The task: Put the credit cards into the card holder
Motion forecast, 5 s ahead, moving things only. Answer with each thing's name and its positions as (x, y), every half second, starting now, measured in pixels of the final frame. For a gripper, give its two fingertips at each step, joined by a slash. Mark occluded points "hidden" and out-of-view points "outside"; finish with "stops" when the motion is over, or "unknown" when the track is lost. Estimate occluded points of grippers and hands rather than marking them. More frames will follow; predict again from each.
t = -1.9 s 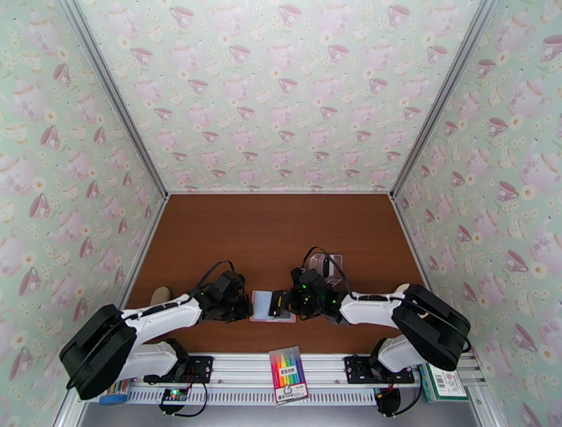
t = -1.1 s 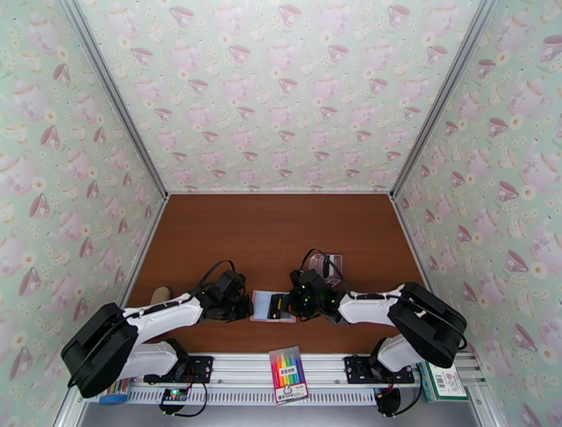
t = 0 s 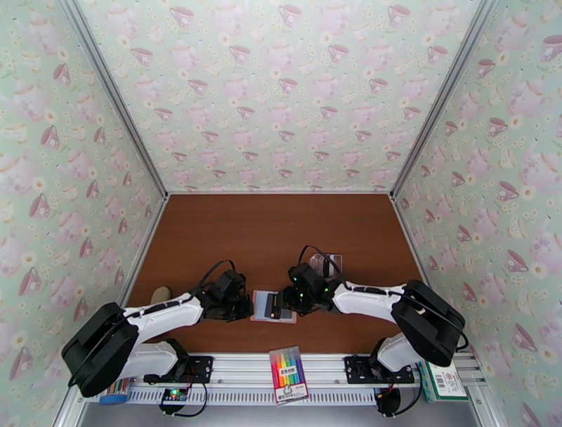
black credit card: (272, 306) (270, 305) (266, 304) (265, 305) (265, 305) (265, 305) (265, 305) (261, 304) (266, 301) (273, 300) hidden
left gripper: (254, 309)/(253, 313) (255, 309)/(254, 313) (255, 309)/(254, 312) (253, 309)/(252, 313) (251, 307)/(249, 312) (250, 306)/(250, 312) (253, 306)/(252, 312) (257, 306)/(254, 311) (262, 302)/(259, 308) (270, 304)/(266, 310) (277, 308)/(273, 312)
right gripper: (272, 303)/(278, 307) (271, 303)/(274, 306) (266, 302)/(270, 305) (266, 301)/(269, 304) (281, 299)/(284, 303) (288, 301)/(291, 305) (289, 301)/(292, 305) (286, 301)/(289, 305) stops

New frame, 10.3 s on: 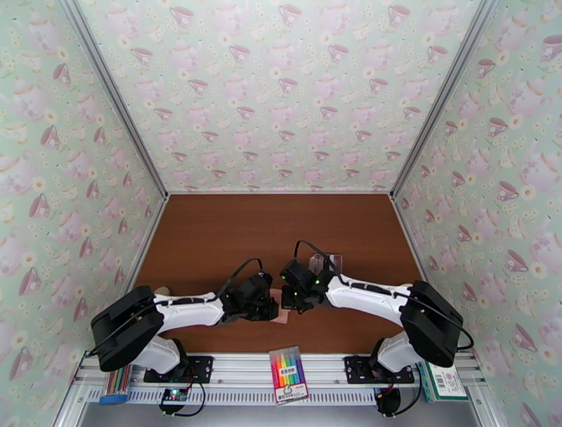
left gripper: (278, 309)/(277, 313) (275, 308)/(273, 312) (267, 307)/(266, 310) (268, 306)/(267, 309) (269, 306)/(268, 309) (269, 306)/(268, 309) (269, 306)/(268, 309) (269, 305)/(268, 309) (270, 304)/(269, 307) stops

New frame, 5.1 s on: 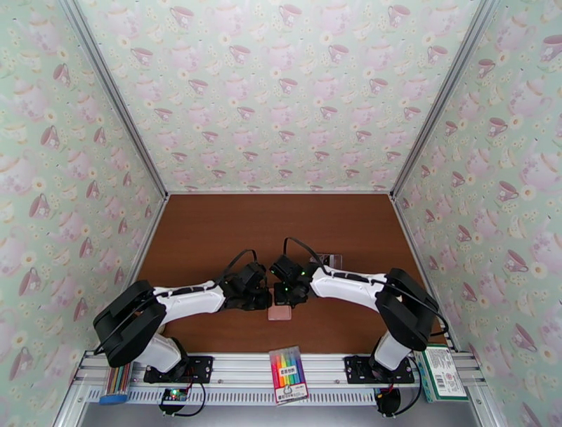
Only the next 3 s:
left gripper: (272, 300)/(271, 303) (272, 300)/(271, 303) (272, 300)/(271, 303) (247, 285)/(258, 285) (189, 253)/(227, 247) (176, 254)/(210, 249) (176, 246)/(210, 243)
right gripper: (275, 297)/(278, 301) (275, 297)/(278, 301) (274, 297)/(277, 301) (291, 277)/(302, 283) (333, 239)/(361, 247) (357, 251)/(387, 256) (351, 243)/(384, 249)

